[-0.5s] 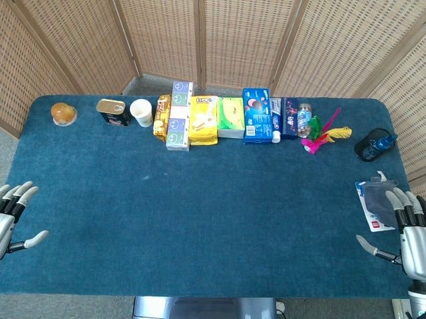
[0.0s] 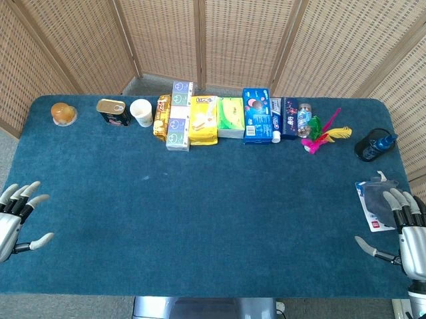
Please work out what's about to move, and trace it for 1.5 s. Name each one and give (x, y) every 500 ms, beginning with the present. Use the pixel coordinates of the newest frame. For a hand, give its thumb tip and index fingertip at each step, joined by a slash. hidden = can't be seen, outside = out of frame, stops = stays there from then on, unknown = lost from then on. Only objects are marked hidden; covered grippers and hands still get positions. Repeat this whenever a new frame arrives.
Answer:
left robot hand: (53, 234)/(49, 196) (51, 235)/(25, 235) (110, 260)/(93, 240) (158, 282)/(149, 250)

